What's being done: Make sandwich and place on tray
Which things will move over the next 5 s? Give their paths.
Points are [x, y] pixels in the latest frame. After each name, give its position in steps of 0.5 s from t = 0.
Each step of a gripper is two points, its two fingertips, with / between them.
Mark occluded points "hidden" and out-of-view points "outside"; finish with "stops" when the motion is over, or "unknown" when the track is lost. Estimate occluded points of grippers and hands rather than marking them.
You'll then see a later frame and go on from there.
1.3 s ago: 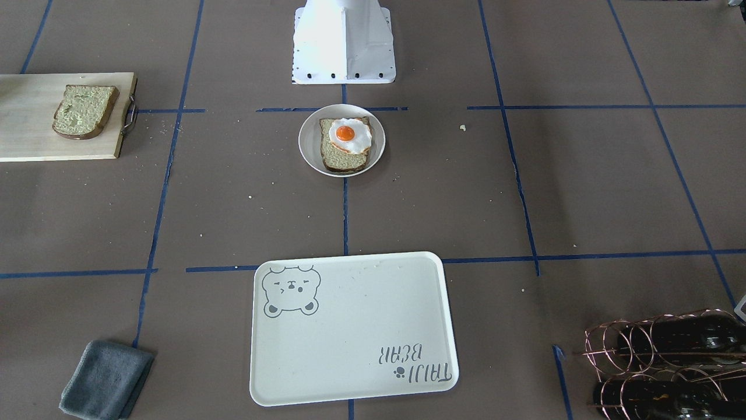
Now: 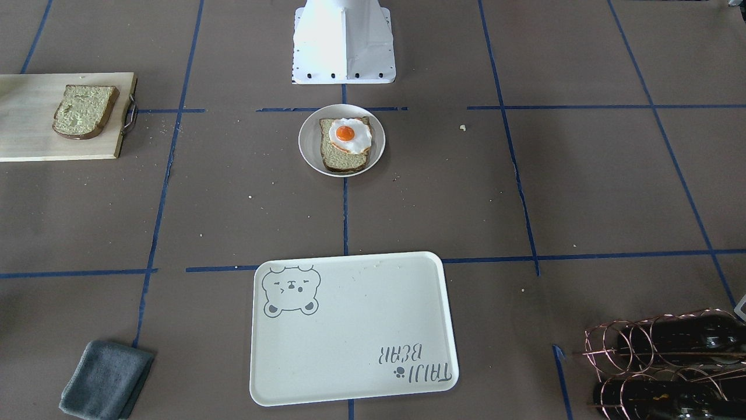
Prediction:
robot's left gripper: outside outside/[731, 189] [717, 203]/[668, 187] [652, 192]/[609, 178] [619, 185]/[578, 170] stops
robot's right gripper: outside outside [12, 155]/outside [46, 129]/[10, 131] [60, 104]/[26, 107] [66, 108]/[34, 109] [72, 111]/[43, 112] [72, 111]/[46, 112] [75, 111]/[52, 112] [73, 112]/[61, 113] [76, 114]/[71, 114]

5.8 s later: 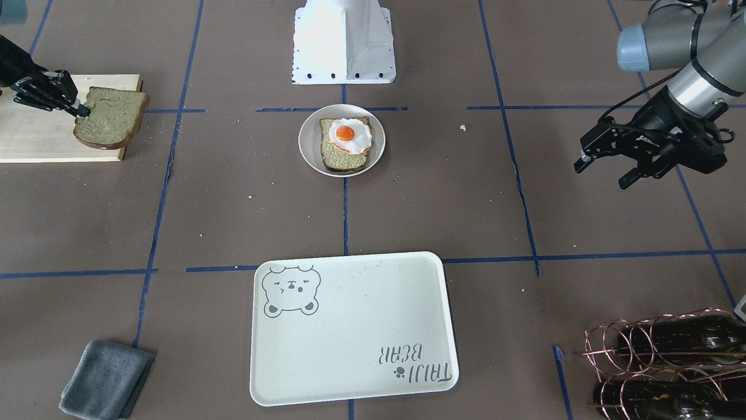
plain bread slice: [111, 117] [207, 126] [304, 135] [321, 134] [336, 134] [345, 133] stops
robot's left gripper: [618, 186]/[577, 170] [617, 187]/[576, 172] [617, 187]/[576, 172] [618, 187]/[577, 173] [618, 187]/[577, 173] [616, 187]/[575, 173] [581, 189]/[542, 175] [493, 173]/[455, 165] [427, 156]/[393, 153] [403, 144]/[379, 142] [395, 141]/[376, 139]
robot's right gripper: [89, 116]/[86, 117] [166, 138]/[163, 140] [281, 137]/[278, 138] [320, 132]/[317, 133] [322, 133]/[320, 134] [333, 135]/[316, 140] [316, 149]/[280, 156] [259, 175]/[218, 175] [181, 175]/[134, 179] [118, 179]/[67, 186] [100, 178]/[49, 185]

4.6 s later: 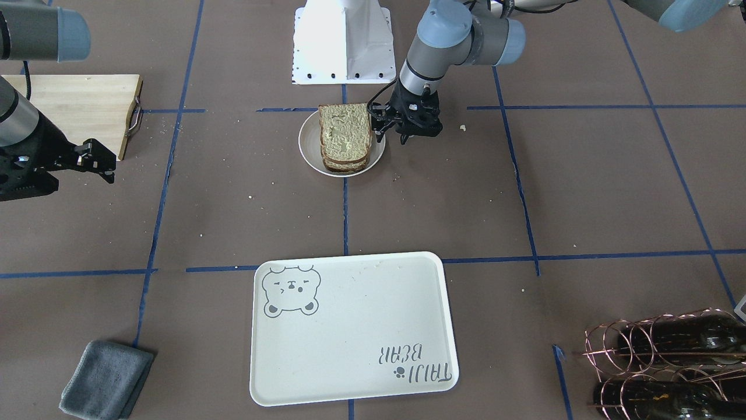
plain bread slice: [345, 133] [345, 133] [345, 133] [341, 130] [343, 148] [347, 171] [351, 193] [354, 237] [357, 283] [359, 324] [350, 324]
round white plate: [342, 140] [342, 140] [342, 140] [339, 137] [341, 155] [344, 177] [347, 199] [350, 243] [354, 287] [356, 328] [351, 327]
bread slice with egg topping: [345, 145] [345, 145] [345, 145] [342, 142] [344, 159] [347, 181] [351, 202] [353, 245] [356, 288] [357, 328] [351, 328]
robot's left gripper: [400, 143]/[378, 141] [393, 140]/[375, 138] [387, 138]/[372, 137] [379, 138]/[376, 137] [374, 133]/[372, 133] [383, 143]/[381, 143] [391, 180]/[389, 181] [392, 227]/[390, 228] [387, 272]/[386, 273] [380, 283]/[379, 285] [387, 274]/[378, 287]
robot's right gripper: [111, 179]/[60, 186] [99, 178]/[47, 184] [95, 177]/[44, 184] [91, 177]/[40, 184] [79, 177]/[27, 184] [30, 177]/outside outside outside stops

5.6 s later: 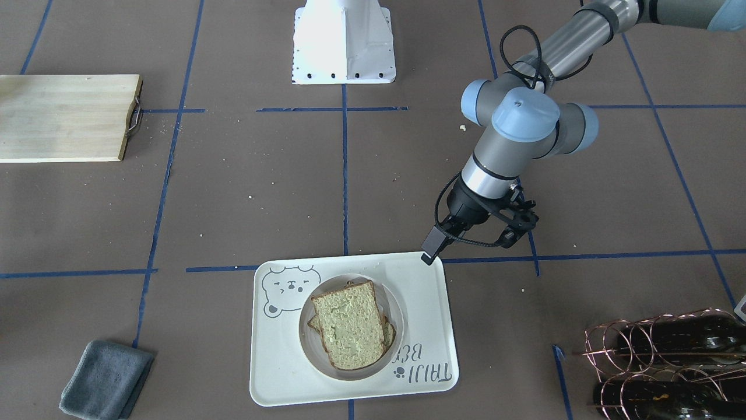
robot's left gripper: [452, 242]/[426, 262] [534, 210]/[499, 220] [667, 191]/[618, 194] outside/[715, 162] outside outside outside outside stops

